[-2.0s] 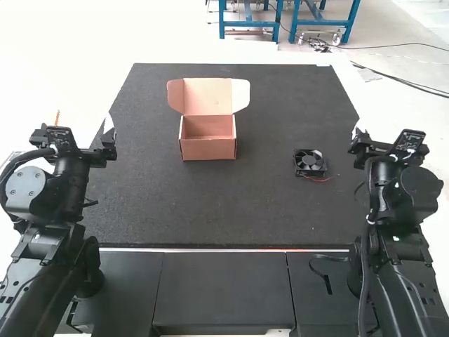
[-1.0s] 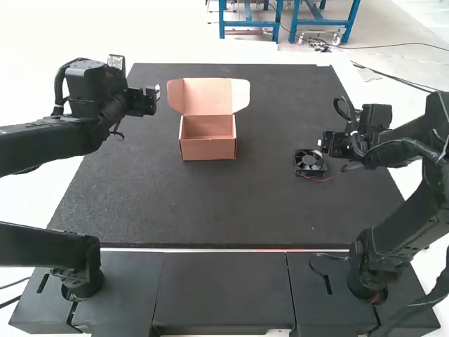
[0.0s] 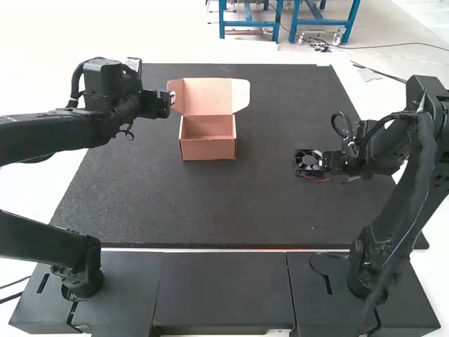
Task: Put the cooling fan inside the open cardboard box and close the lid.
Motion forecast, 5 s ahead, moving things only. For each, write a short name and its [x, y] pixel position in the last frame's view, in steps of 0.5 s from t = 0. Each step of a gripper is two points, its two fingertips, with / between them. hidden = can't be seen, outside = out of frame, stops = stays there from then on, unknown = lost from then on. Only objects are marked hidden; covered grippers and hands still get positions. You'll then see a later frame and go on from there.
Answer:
black cooling fan: [309, 163] [311, 164] [315, 166] [313, 151] [252, 140] [213, 127] [204, 121] [203, 125] [202, 127] [208, 124] [210, 127]
robot's left gripper: [140, 93]/[171, 95] [140, 94]/[171, 97] [141, 95]/[171, 97] [141, 101]/[171, 103] [140, 98]/[170, 100] [131, 96]/[162, 97] [125, 100]/[157, 100] [125, 101]/[156, 101] [126, 107]/[157, 106] [127, 110]/[158, 110] [128, 112]/[159, 112]
robot's right gripper: [322, 163]/[348, 161] [325, 165]/[339, 164] [330, 164]/[330, 164] [329, 148]/[329, 148] [264, 128]/[264, 128] [222, 122]/[222, 122] [219, 119]/[219, 119] [217, 120]/[217, 120] [216, 122]/[216, 122] [219, 119]/[219, 119] [222, 119]/[222, 119]

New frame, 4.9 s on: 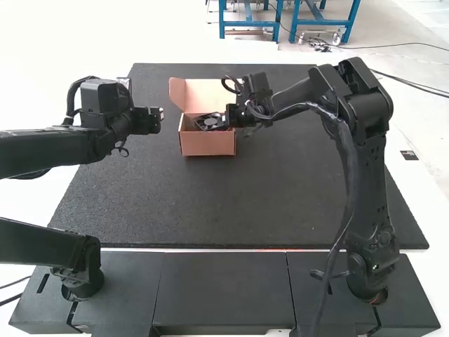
black cooling fan: [210, 124] [208, 139] stops
robot's left gripper: [128, 112]/[159, 112] [128, 113]/[159, 113] [124, 100]/[156, 99] [119, 86]/[149, 83] [123, 84]/[152, 82] [126, 84]/[155, 82] [126, 84]/[155, 82] [135, 81]/[162, 79] [149, 84]/[175, 82] [153, 86]/[176, 84] [161, 90]/[174, 89]
robot's right gripper: [223, 118]/[223, 118] [215, 125]/[217, 125] [218, 108]/[226, 107] [248, 88]/[259, 87] [245, 88]/[256, 86] [247, 87]/[251, 87] [245, 88]/[245, 88] stops

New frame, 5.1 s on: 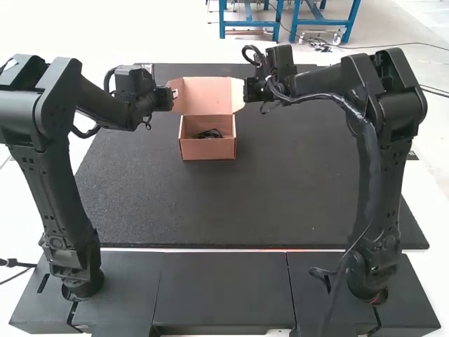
robot's left gripper: [163, 93]/[174, 92] [171, 86]/[173, 86] [173, 86]/[173, 86] [173, 88]/[174, 88] [175, 102]/[175, 102] [176, 117]/[176, 116] [175, 125]/[175, 125] [169, 129]/[180, 127] [169, 125]/[180, 122] stops
robot's right gripper: [242, 90]/[242, 90] [242, 90]/[242, 90] [241, 90]/[241, 90] [227, 97]/[227, 97] [229, 115]/[229, 115] [231, 127]/[231, 127] [228, 139]/[228, 139] [222, 137]/[233, 134] [224, 122]/[239, 116] [237, 104]/[252, 97] [235, 108]/[247, 103]

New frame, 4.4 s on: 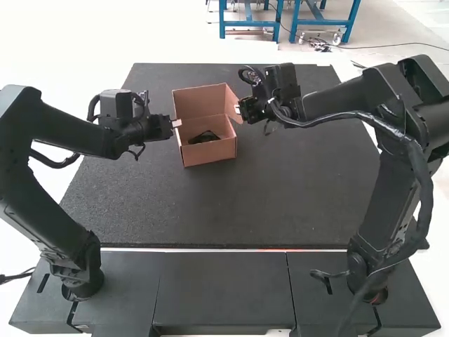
cardboard box with hinged lid: [206, 125] [205, 125] [205, 125] [204, 124] [201, 126] [205, 129] [203, 136] [203, 139] [203, 140] stops
robot's left gripper: [166, 125]/[178, 122] [166, 124]/[178, 121] [166, 122]/[178, 120] [166, 122]/[178, 120] [166, 122]/[177, 120] [173, 122]/[178, 121] [184, 115]/[186, 115] [184, 124]/[186, 123] [178, 122]/[189, 120] [178, 81]/[189, 79] [202, 105]/[213, 103]
robot's right gripper: [236, 108]/[251, 101] [235, 109]/[247, 103] [239, 106]/[242, 105] [234, 107]/[234, 107] [225, 111]/[225, 111] [228, 123]/[229, 123] [228, 134]/[228, 134] [225, 143]/[229, 141] [215, 148]/[234, 136] [220, 145]/[242, 131] [216, 147]/[237, 132]

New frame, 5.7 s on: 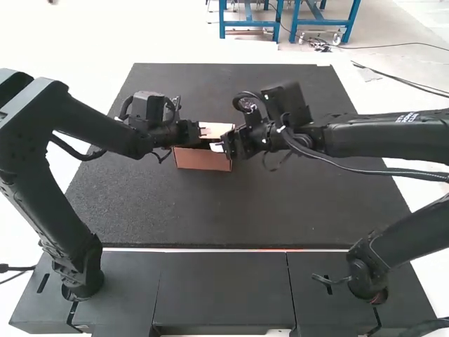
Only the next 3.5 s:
robot's left gripper: [196, 132]/[207, 131] [194, 144]/[205, 142] [194, 146]/[205, 144] [167, 107]/[192, 105] [92, 93]/[129, 93] [68, 100]/[112, 103] [82, 111]/[123, 117] [99, 146]/[134, 149]
robot's right gripper: [213, 147]/[235, 134] [213, 143]/[235, 130] [224, 131]/[249, 120] [271, 100]/[302, 95] [337, 109]/[375, 111] [340, 122]/[379, 123] [343, 124]/[382, 127] [331, 150]/[365, 153]

